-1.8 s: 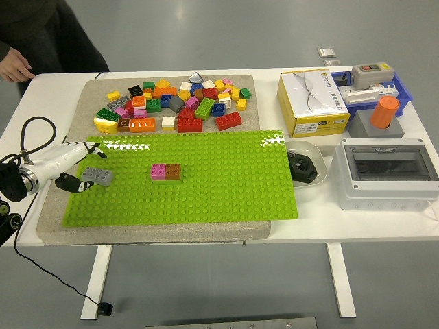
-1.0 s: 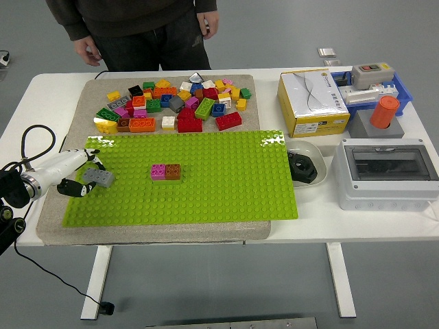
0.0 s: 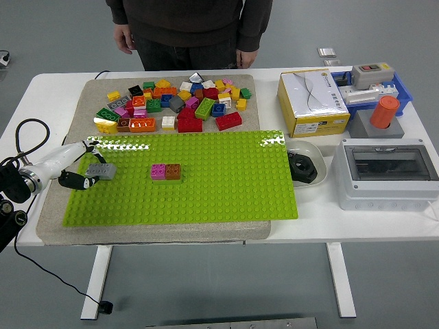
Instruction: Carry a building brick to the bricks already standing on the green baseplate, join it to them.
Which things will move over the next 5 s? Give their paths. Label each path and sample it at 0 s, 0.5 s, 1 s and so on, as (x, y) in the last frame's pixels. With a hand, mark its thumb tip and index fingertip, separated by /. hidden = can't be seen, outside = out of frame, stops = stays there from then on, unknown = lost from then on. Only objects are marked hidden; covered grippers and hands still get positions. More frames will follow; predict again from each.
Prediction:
gray building brick: (101, 171) (109, 172) (118, 173) (127, 171) (131, 176) (134, 177) (138, 177) (137, 175) (138, 172) (140, 173) (141, 175)
white and black robot hand: (98, 178)/(106, 163) (107, 179)/(114, 164) (116, 179)/(123, 165) (125, 177)/(131, 163) (130, 182)/(135, 168) (134, 183)/(138, 169) (138, 183)/(142, 169) (136, 181)/(140, 166) (137, 179)/(141, 164) (140, 180)/(143, 165) (141, 181)/(145, 166)

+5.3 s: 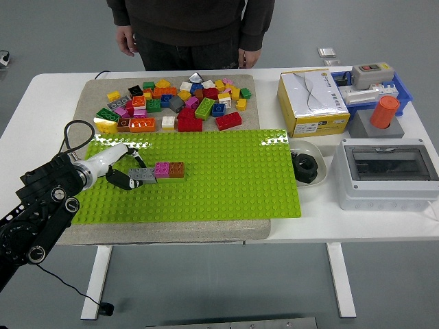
white and black robot hand: (142, 182)/(145, 167) (145, 182)/(149, 168) (146, 182)/(150, 168) (145, 182)/(150, 165) (145, 179)/(150, 159) (142, 178)/(149, 154) (138, 165)/(144, 147) (149, 159)/(143, 149) (156, 161)/(145, 159) (154, 163)/(146, 170) (155, 167)/(146, 174)
human hand on the left: (136, 51)/(134, 56) (136, 51)/(134, 56) (136, 51)/(134, 56) (136, 52)/(134, 56) (135, 52)/(134, 57) (135, 52)/(134, 57) (135, 49)/(134, 55) (111, 39)/(112, 44) outside outside outside
human hand on the right: (241, 66)/(244, 69) (241, 66)/(244, 69) (240, 67)/(244, 69) (240, 67)/(244, 69) (239, 67)/(244, 69) (239, 67)/(244, 69) (239, 67)/(244, 69) (220, 67)/(225, 69) outside outside outside

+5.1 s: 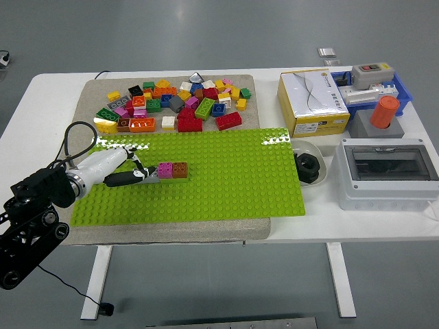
white and black robot hand: (155, 168)/(146, 175) (156, 172)/(147, 178) (156, 170)/(147, 177) (151, 149)/(141, 148) (148, 125)/(140, 109) (118, 113)/(120, 99) (92, 114)/(92, 108) (92, 131)/(79, 99) (95, 136)/(74, 89) (116, 133)/(103, 94) (135, 128)/(131, 99)

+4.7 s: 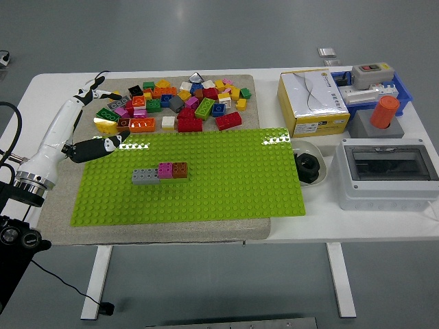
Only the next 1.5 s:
white and black robot hand: (129, 132)/(121, 97) (139, 126)/(137, 100) (121, 127)/(119, 103) (114, 127)/(109, 102)

